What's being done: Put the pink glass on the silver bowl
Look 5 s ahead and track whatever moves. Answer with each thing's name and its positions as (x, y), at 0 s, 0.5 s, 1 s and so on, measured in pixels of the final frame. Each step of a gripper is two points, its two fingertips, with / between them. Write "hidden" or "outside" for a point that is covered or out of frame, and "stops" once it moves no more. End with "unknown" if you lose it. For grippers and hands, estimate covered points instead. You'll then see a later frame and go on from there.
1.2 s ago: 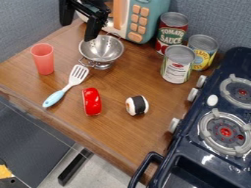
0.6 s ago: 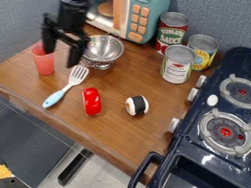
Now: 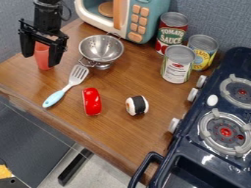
pink plastic glass: (44, 55) (45, 54) (46, 53) (46, 53) (46, 53) (46, 53) (46, 54) (61, 47) (83, 34) (105, 20) (107, 27)
black robot gripper: (28, 57)/(52, 66) (32, 57)/(56, 67) (35, 56)/(58, 66) (37, 42)/(61, 51) (40, 44)/(63, 53) (44, 50)/(64, 58) (48, 55)/(60, 61) (63, 48)/(69, 51) (85, 34)/(91, 37) (107, 21)/(113, 24) (108, 25)/(114, 28)

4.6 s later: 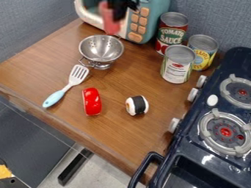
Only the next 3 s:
pink plastic glass: (110, 18) (107, 30) (104, 42) (102, 47) stops
black robot gripper: (112, 18)/(117, 21) (107, 27)/(113, 29) (102, 35)/(108, 38) (95, 33)/(107, 42) (79, 15)/(98, 27) (65, 3)/(88, 18) (55, 17)/(76, 33)

